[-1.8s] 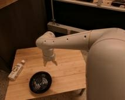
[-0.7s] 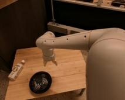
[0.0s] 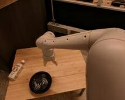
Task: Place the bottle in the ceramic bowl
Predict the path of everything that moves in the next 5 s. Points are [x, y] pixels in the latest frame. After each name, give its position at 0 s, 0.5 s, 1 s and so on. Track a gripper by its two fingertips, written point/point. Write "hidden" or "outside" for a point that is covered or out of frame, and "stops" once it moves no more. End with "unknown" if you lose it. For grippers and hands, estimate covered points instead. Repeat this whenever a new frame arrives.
robot's right gripper: [44, 65]/[56, 64] [44, 65]/[56, 64] [44, 65]/[56, 64] [42, 62]/[54, 62] [43, 60]/[54, 62] [43, 60]/[54, 62] [40, 61]/[51, 64] [35, 61]/[47, 63] [29, 60]/[41, 62] [25, 56]/[37, 57] [25, 57]/[36, 57]

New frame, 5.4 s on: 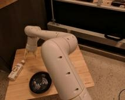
robot's right gripper: [24, 59]/[36, 60] [24, 60]/[36, 63] [22, 61]/[33, 64] [20, 60]/[31, 64] [17, 61]/[29, 63] [17, 62]/[28, 64] [16, 62]/[27, 64] [16, 62]/[27, 64] [11, 62]/[23, 64] [10, 63]/[22, 65] [13, 64]/[24, 66]

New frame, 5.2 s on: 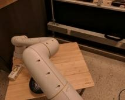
white labeled bottle: [17, 71] [17, 71] [17, 71] [15, 70] [13, 70] [11, 70] [12, 66] [19, 65] [31, 67] [34, 68] [35, 70]
robot's right gripper: [12, 64]/[24, 66] [12, 64]/[23, 67] [12, 66]/[23, 67] [14, 67]/[22, 68] [16, 67]/[17, 67] [13, 66]/[14, 66] [12, 61]/[13, 61] [19, 60]/[20, 60] [33, 63]/[34, 63] [35, 62]/[36, 62] [34, 65]/[35, 65]

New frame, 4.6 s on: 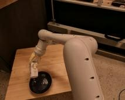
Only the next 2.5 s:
white labeled bottle: [34, 68] [35, 71] [38, 74] [39, 75] stops
robot's right gripper: [34, 63]/[35, 63] [35, 66]/[36, 65] [38, 68]/[38, 68] [38, 70]/[39, 69] [35, 70]/[41, 69] [33, 70]/[43, 69]

